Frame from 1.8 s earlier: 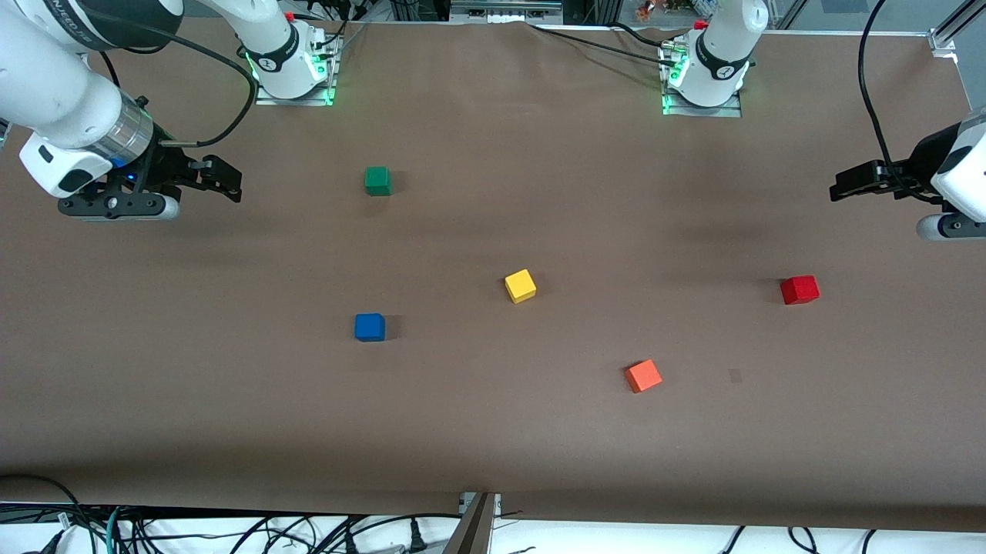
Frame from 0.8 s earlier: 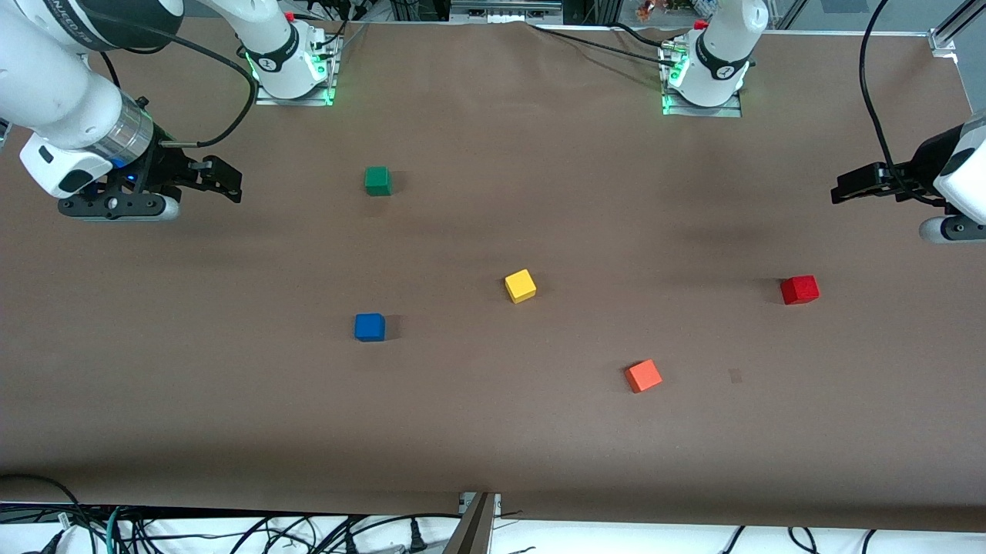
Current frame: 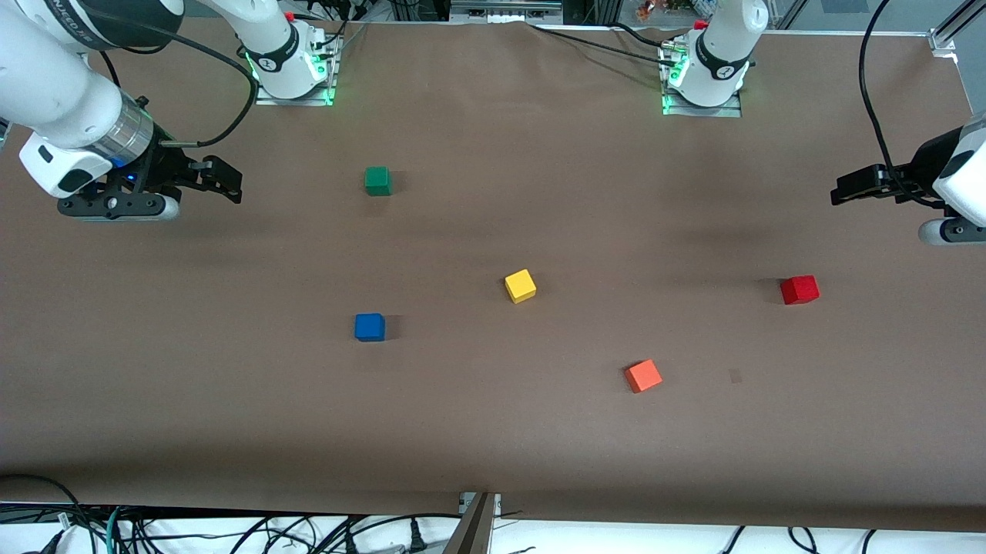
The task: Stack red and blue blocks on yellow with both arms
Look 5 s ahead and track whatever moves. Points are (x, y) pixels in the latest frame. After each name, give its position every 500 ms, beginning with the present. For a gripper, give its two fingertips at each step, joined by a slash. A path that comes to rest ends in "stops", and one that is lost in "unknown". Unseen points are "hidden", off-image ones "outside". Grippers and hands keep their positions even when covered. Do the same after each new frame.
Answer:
red block: (800, 289) (800, 289) (800, 289) (800, 289) (800, 289) (800, 289) (800, 289) (800, 289) (801, 289) (790, 294) (723, 293)
robot's left gripper: (835, 198)/(894, 196) (836, 198)/(895, 196) (837, 231)/(891, 225) (824, 265)/(872, 257) (803, 273)/(847, 265) (802, 277)/(843, 272) (790, 281)/(829, 276) (787, 289)/(826, 285) (788, 289)/(818, 288) (793, 293)/(817, 293) (723, 295)/(749, 295)

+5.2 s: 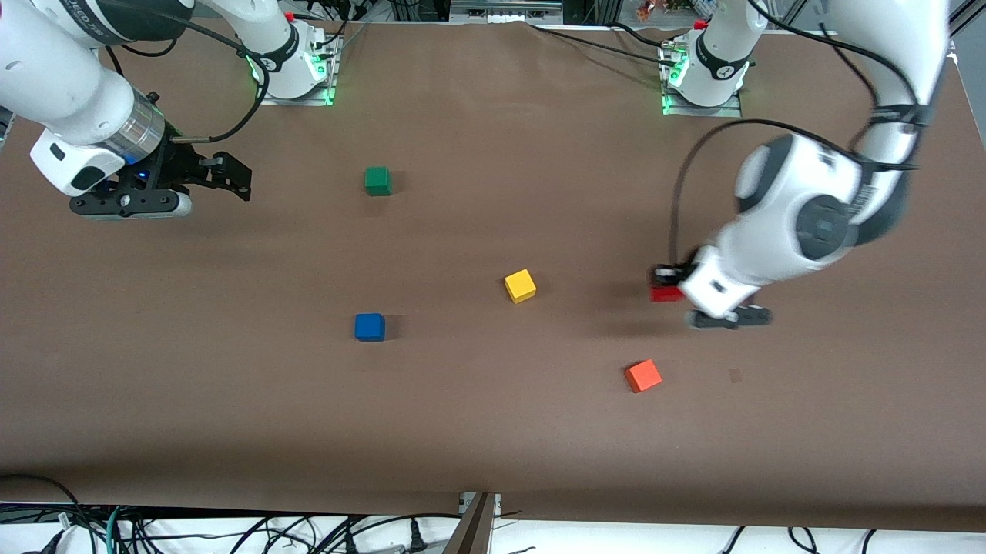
robot's left gripper: (656, 284)/(683, 283) (548, 265)/(575, 263) (525, 278)/(551, 273) (519, 276)/(543, 267) (513, 276)/(536, 266) (506, 275)/(528, 266) stops

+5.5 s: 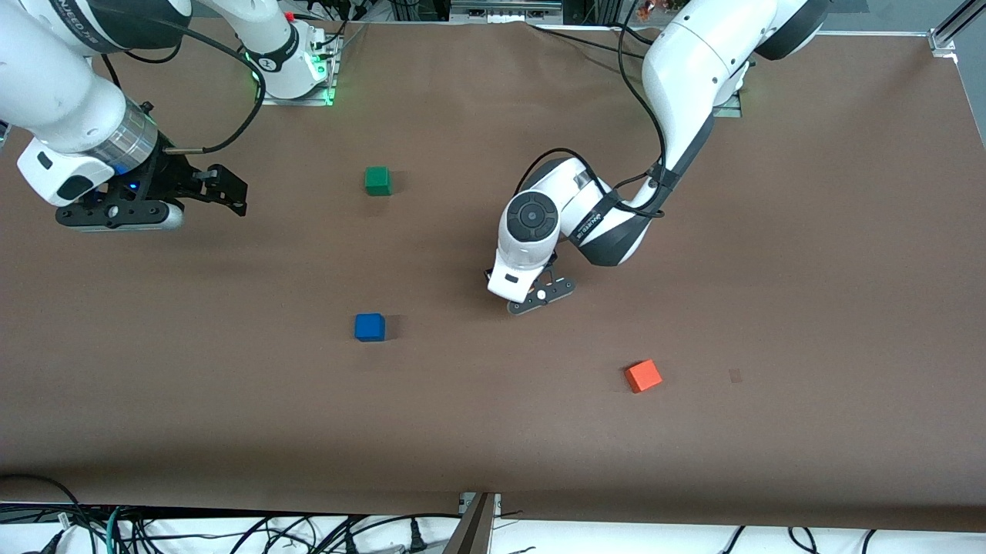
robot's left gripper: (506, 281)/(528, 272) (502, 283)/(535, 270) (500, 288)/(539, 272) (549, 313)/(592, 297) (661, 312)/(714, 306) (749, 281)/(810, 278) (820, 256)/(879, 247) (816, 253)/(876, 245) (848, 246)/(909, 237) (850, 210)/(915, 204) (844, 193)/(906, 189)
robot's right gripper: (183, 213)/(241, 211) (183, 214)/(241, 212) (182, 216)/(240, 214) (190, 219)/(247, 218) (215, 245)/(267, 239) (270, 283)/(314, 279) (306, 301)/(347, 296) (344, 307)/(384, 306) (352, 312)/(387, 312) (350, 318)/(384, 318) (356, 321)/(379, 321)

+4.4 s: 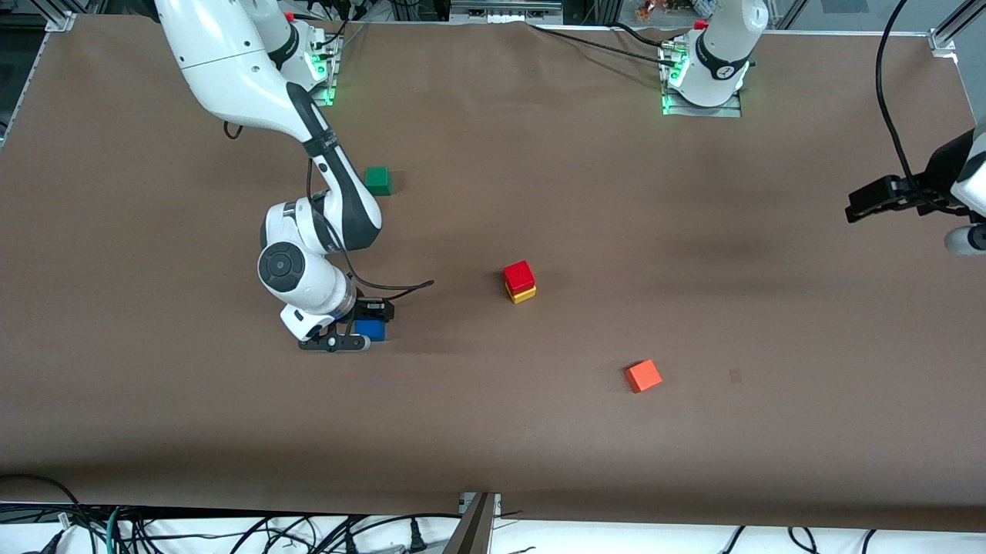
blue block: (370, 326) (367, 328) (368, 329) (390, 297) (470, 248) (513, 237) (515, 251) (517, 265) stops
robot's left gripper: (850, 215)/(916, 208) (843, 195)/(906, 190) stops
robot's right gripper: (351, 317)/(385, 317) (354, 320)/(381, 319) (356, 320)/(380, 319) (373, 289)/(400, 287) (454, 247)/(482, 248) (499, 231)/(526, 234) (505, 245)/(531, 248) (505, 256)/(531, 258) (507, 260)/(533, 262) (500, 262)/(533, 265) (476, 267)/(520, 273)

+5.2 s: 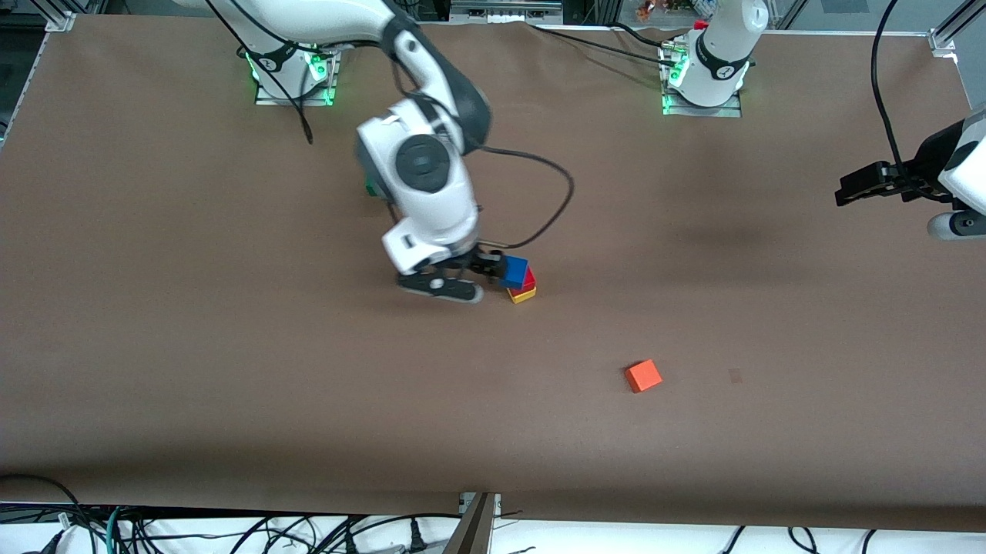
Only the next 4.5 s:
robot's right gripper: (444, 269)/(490, 278) (354, 232)/(406, 241) (255, 183)/(307, 186) (204, 173)/(257, 171) (202, 172)/(257, 171) (185, 170)/(242, 166) (175, 177)/(234, 174) (172, 189)/(231, 185) stops

